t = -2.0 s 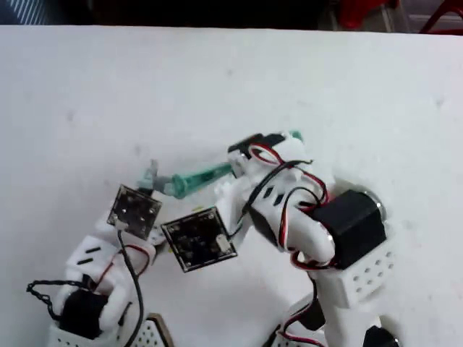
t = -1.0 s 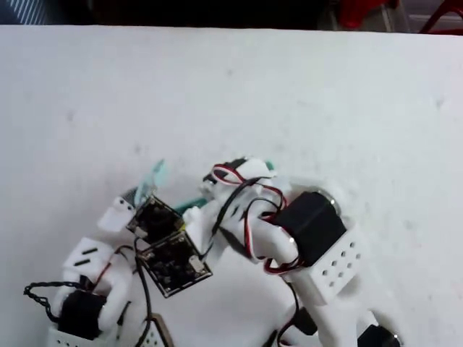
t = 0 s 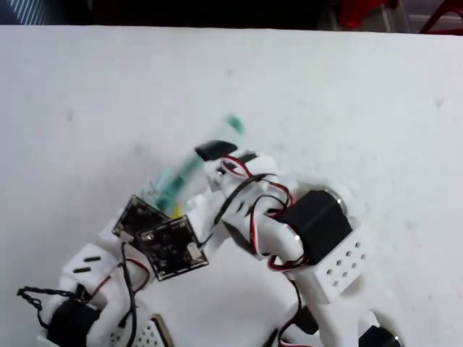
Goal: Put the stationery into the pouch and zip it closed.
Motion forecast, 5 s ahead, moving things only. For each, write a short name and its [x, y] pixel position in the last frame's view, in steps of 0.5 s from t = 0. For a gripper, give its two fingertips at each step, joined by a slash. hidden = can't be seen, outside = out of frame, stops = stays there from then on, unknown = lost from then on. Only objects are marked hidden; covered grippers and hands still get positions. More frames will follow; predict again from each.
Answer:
teal mesh zipper pouch: [190, 171] [183, 162] [176, 153] [174, 149] [174, 149] [174, 149] [174, 149] [174, 150] [176, 150] [176, 151] [179, 154]
left gripper: [169, 195]/[178, 202] [165, 190]/[174, 197] [161, 186]/[171, 191] [160, 184]/[169, 189] [160, 184]/[169, 189] [160, 184]/[169, 189] [160, 184]/[169, 189] [160, 184]/[170, 189] [160, 184]/[172, 190] [160, 184]/[176, 192] [160, 183]/[184, 196]
right gripper: [181, 220]/[195, 149] [165, 211]/[184, 139] [149, 202]/[172, 130] [140, 192]/[161, 133] [137, 183]/[149, 146] [134, 174]/[138, 158] [140, 163]/[143, 152] [142, 178]/[151, 142] [132, 207]/[150, 138] [130, 193]/[146, 137] [145, 170]/[157, 130]

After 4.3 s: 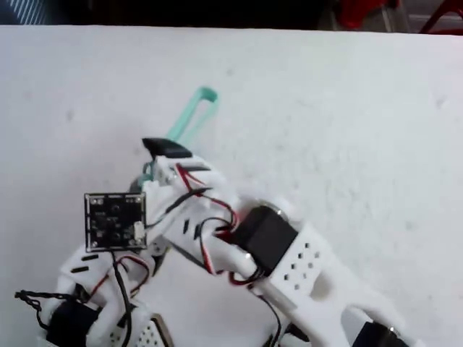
teal mesh zipper pouch: [175, 150] [178, 153] [181, 156] [183, 158] [178, 160] stops
left gripper: [160, 184]/[172, 191] [160, 183]/[181, 194] [159, 183]/[190, 198] [158, 183]/[192, 198] [153, 183]/[170, 185] [153, 182]/[168, 181] stops
right gripper: [124, 202]/[142, 140] [139, 179]/[153, 133] [153, 156]/[164, 126] [164, 137]/[171, 121] [162, 135]/[168, 125] [167, 119]/[173, 110] [187, 111]/[200, 96] [184, 123]/[219, 106] [162, 144]/[205, 122] [149, 153]/[184, 129] [147, 148]/[173, 129]

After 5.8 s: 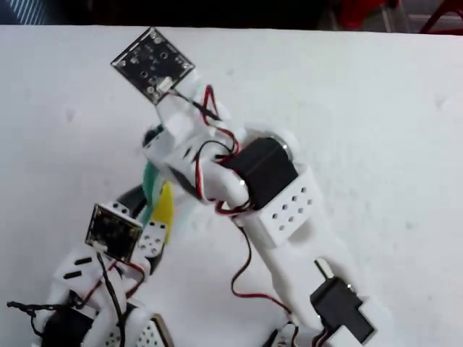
teal mesh zipper pouch: [176, 160] [178, 160] [178, 162] [174, 163] [170, 164] [165, 166] [164, 167] [171, 171] [177, 176] stops
left gripper: [153, 181]/[169, 180] [154, 181]/[179, 185] [154, 180]/[183, 187] [153, 178]/[168, 180] [152, 178]/[166, 181] [151, 178]/[164, 181] [148, 179]/[161, 181] [153, 184]/[168, 187] [160, 189]/[176, 192] [158, 188]/[173, 190] [151, 184]/[167, 185]
right gripper: [150, 132]/[162, 126] [158, 133]/[169, 124] [157, 142]/[167, 133] [153, 150]/[164, 141] [144, 163]/[155, 154] [135, 176]/[146, 168] [137, 166]/[150, 158] [155, 146]/[167, 139] [172, 137]/[184, 131] [197, 154]/[211, 144] [229, 184]/[246, 168]

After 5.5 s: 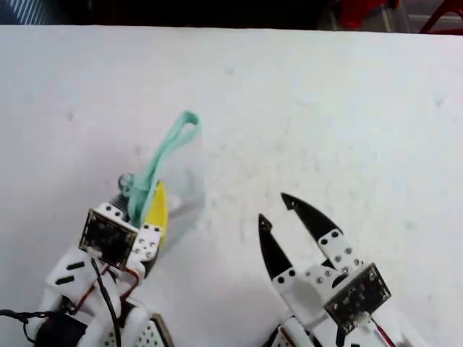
teal mesh zipper pouch: [171, 173] [186, 179] [195, 182] [195, 182] [196, 182] [197, 182] [198, 181] [197, 181] [195, 181] [193, 180] [170, 165]
left gripper: [145, 181]/[161, 181] [164, 186]/[180, 191] [176, 189]/[192, 197] [176, 189]/[192, 197] [177, 190]/[193, 197] [177, 190]/[193, 197] [178, 190]/[194, 197] [177, 190]/[193, 197] [176, 190]/[192, 197] [173, 190]/[188, 196] [149, 178]/[166, 180]
right gripper: [260, 214]/[281, 192] [214, 224]/[243, 176] [177, 226]/[209, 165] [161, 212]/[190, 159] [176, 187]/[200, 147] [191, 162]/[209, 134] [204, 141]/[223, 123] [198, 142]/[236, 127] [177, 159]/[215, 144] [177, 163]/[203, 151] [200, 150]/[212, 143]

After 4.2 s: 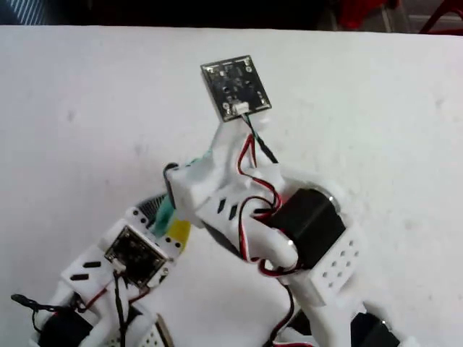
teal mesh zipper pouch: [195, 181] [192, 179] [155, 156] [139, 178] [130, 188] [130, 191] [130, 193] [130, 192] [168, 178] [191, 171] [188, 175]
left gripper: [176, 190]/[192, 197] [171, 190]/[186, 195] [135, 169]/[153, 170] [156, 163]/[169, 173] [172, 180]/[182, 191] [176, 187]/[186, 198] [177, 191]/[187, 202] [175, 186]/[185, 197] [176, 174]/[190, 184] [172, 173]/[190, 177] [163, 180]/[188, 178]
right gripper: [170, 165]/[206, 150] [182, 162]/[200, 153] [212, 142]/[220, 137] [214, 137]/[222, 132] [190, 142]/[201, 136] [164, 163]/[176, 155] [161, 175]/[171, 168] [172, 166]/[181, 160] [176, 136]/[185, 130] [175, 122]/[188, 115] [177, 127]/[194, 116]

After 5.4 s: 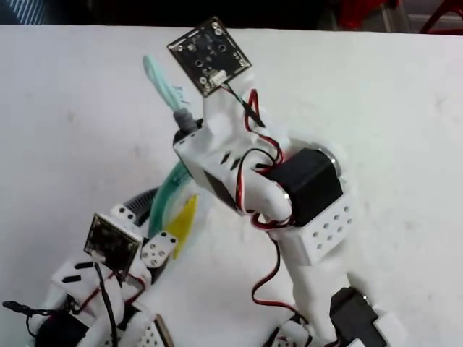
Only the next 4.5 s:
teal mesh zipper pouch: [187, 179] [187, 181] [187, 181] [187, 177] [188, 175] [192, 174] [196, 172] [198, 170] [198, 163] [182, 130]
left gripper: [161, 187]/[198, 194] [161, 192]/[196, 198] [161, 192]/[196, 198] [162, 189]/[185, 191] [163, 189]/[181, 189] [165, 189]/[183, 189] [167, 189]/[185, 190] [168, 189]/[186, 190] [167, 182]/[185, 183] [157, 150]/[174, 159]
right gripper: [179, 132]/[196, 121] [179, 132]/[196, 121] [179, 132]/[196, 121] [182, 116]/[199, 107] [191, 104]/[207, 96] [213, 96]/[230, 90] [240, 88]/[258, 84] [252, 79]/[270, 76] [259, 87]/[287, 83] [282, 104]/[323, 100]

